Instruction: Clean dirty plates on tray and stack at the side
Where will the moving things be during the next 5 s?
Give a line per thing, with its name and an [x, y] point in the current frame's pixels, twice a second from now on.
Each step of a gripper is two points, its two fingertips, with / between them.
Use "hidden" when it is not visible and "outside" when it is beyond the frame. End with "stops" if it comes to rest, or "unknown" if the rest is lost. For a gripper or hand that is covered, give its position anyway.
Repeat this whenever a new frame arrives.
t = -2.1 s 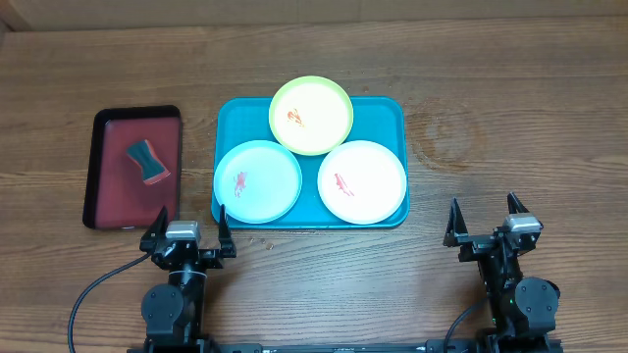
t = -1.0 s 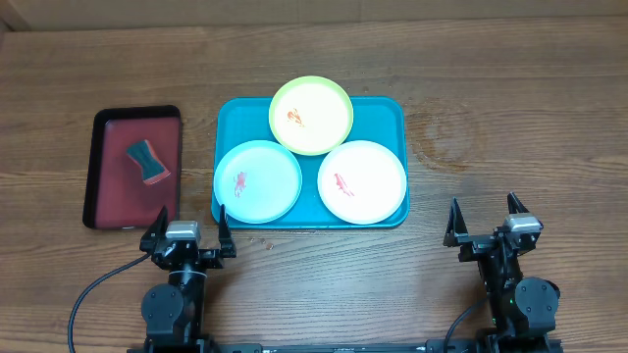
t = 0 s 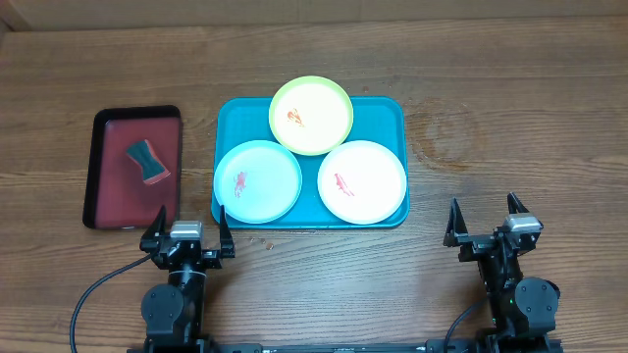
robot's left gripper: [166, 208]/[221, 207] [168, 191]/[233, 207] [145, 147]/[213, 156] [128, 127]/[181, 109] [105, 140]/[145, 112] [125, 165]/[151, 140] [143, 158]/[144, 156] [141, 187]/[171, 164] [145, 179]/[172, 158] [137, 161]/[149, 152] [125, 178]/[157, 154]

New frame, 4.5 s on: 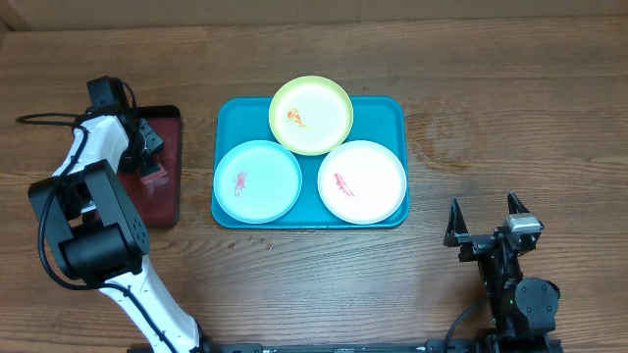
green and pink sponge: [148, 165] [149, 166] [149, 168] [149, 170] [149, 173] hidden [147, 169] [143, 166] [139, 162] [136, 158] [135, 153]
robot's left gripper: [137, 161]/[149, 152] [125, 178]/[157, 154] [145, 174]/[167, 157] [140, 157]/[145, 153] [138, 191]/[173, 166] [143, 180]/[173, 159] [139, 178]/[165, 162] [143, 164]/[143, 163] [137, 152]/[137, 152] [125, 142]/[125, 142] [140, 161]/[140, 161]

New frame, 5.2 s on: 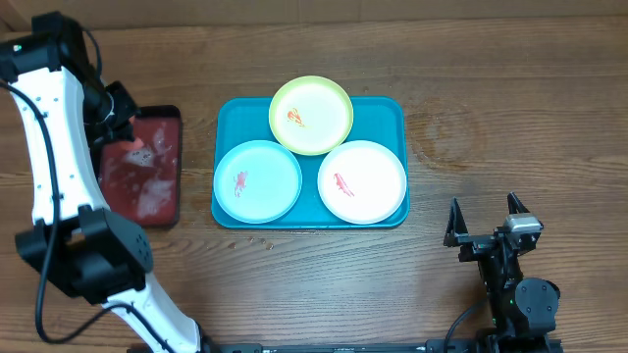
green and pink sponge: [128, 137] [214, 167] [266, 185] stops
robot's left gripper: [134, 137]/[134, 137] [253, 172]/[253, 172] [251, 190]/[286, 182] [193, 130]/[239, 112] [174, 136]/[219, 115] [177, 135]/[223, 114] [180, 135]/[226, 114] [189, 136]/[222, 122] [186, 142]/[231, 123] [198, 161]/[239, 145] [230, 185]/[264, 173]
robot's right gripper: [454, 200]/[507, 195] [454, 200]/[507, 195] [454, 200]/[507, 195] [454, 200]/[507, 195] [448, 208]/[505, 183] [454, 163]/[515, 131] [357, 137]/[401, 124] [301, 135]/[325, 132] [292, 165]/[314, 162] [296, 178]/[314, 176] [302, 179]/[307, 179]

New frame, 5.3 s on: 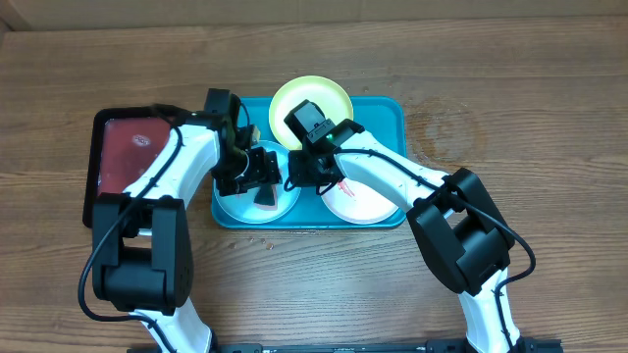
green and pink sponge: [267, 186] [268, 188] [268, 190] [241, 187] [245, 183] [265, 180] [263, 187] [277, 186] [233, 188] [238, 183] [244, 200]
robot's left gripper: [247, 190]/[280, 181] [256, 185]/[280, 179] [266, 189]/[274, 188] [239, 186]/[239, 186] [236, 159]/[236, 159] [276, 168]/[277, 168] [263, 183]/[263, 183] [280, 181]/[280, 181] [225, 184]/[225, 184] [263, 162]/[263, 162] [254, 199]/[254, 199]

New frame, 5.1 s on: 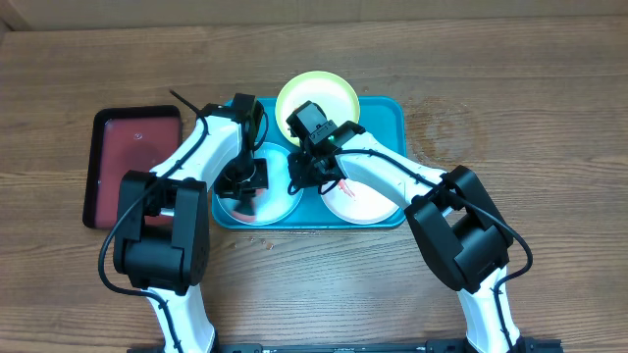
green and pink sponge: [245, 202] [244, 179] [247, 185] [235, 195] [194, 132] [124, 161] [120, 168] stops
light blue plate: [259, 182] [260, 182] [260, 183] [260, 183] [257, 171] [262, 131] [253, 111] [304, 101] [358, 92] [460, 106] [467, 126]
robot's left gripper: [244, 199]/[245, 199] [249, 163]/[249, 163] [279, 189]/[279, 189] [228, 195]/[228, 195] [180, 120]/[181, 120] [115, 154]/[115, 153] [111, 160]/[111, 160] stops
robot's right gripper: [303, 180]/[303, 180] [304, 179]/[304, 179] [303, 179]/[303, 179] [303, 179]/[303, 179] [299, 159]/[299, 159] [298, 110]/[298, 110] [272, 91]/[272, 91] [270, 109]/[270, 109] [411, 86]/[411, 86] [500, 125]/[500, 125] [496, 138]/[513, 149]

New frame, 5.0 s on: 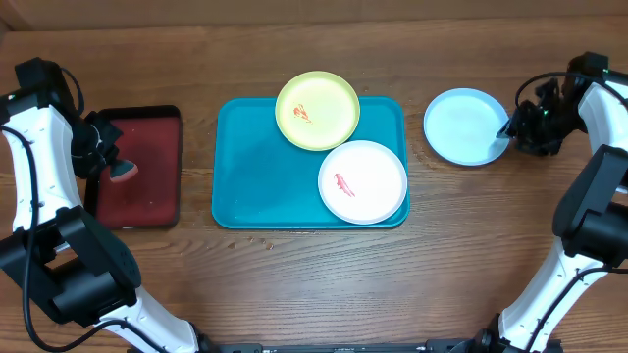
green and pink sponge: [122, 170] [126, 167] [129, 166] [129, 165] [132, 166] [138, 170] [144, 179] [141, 178] [140, 179] [142, 184] [144, 176]
yellow plate: [318, 111] [318, 111] [318, 111] [302, 121] [276, 143] [255, 164] stops
robot's left gripper: [113, 161]/[113, 161] [116, 159]/[116, 159] [121, 157]/[121, 157] [121, 156]/[121, 156] [126, 159]/[126, 159] [129, 156]/[129, 156] [134, 178]/[149, 164] [137, 177]/[137, 177] [158, 158]/[159, 157] [132, 179]/[132, 179] [146, 171]/[146, 171]
robot's right gripper: [496, 138]/[513, 148] [419, 74]/[441, 78] [335, 102]/[362, 93] [348, 102]/[349, 102] [295, 149]/[295, 149] stops

